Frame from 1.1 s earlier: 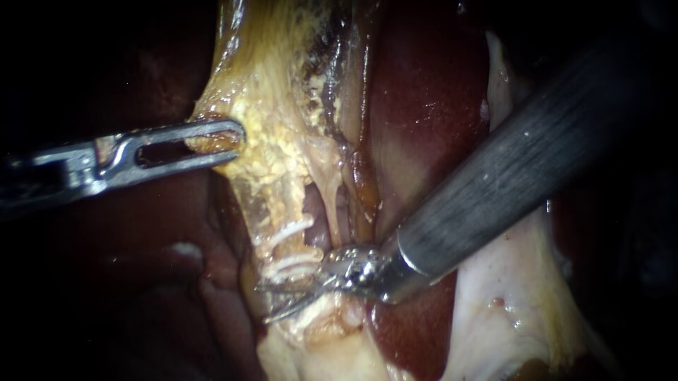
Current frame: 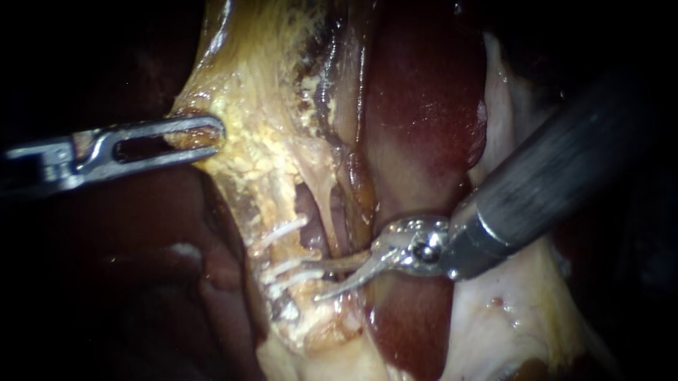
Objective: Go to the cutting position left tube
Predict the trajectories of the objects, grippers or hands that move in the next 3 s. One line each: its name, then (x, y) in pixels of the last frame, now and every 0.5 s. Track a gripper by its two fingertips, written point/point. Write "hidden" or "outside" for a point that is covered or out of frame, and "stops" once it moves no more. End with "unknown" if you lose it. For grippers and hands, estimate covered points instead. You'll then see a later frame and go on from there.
right gripper: (303, 265)/(315, 300) (307, 244)/(318, 278) (290, 241)/(294, 276) (271, 248)/(270, 286) (262, 256)/(260, 293) (256, 262)/(254, 296) (250, 265)/(248, 295)

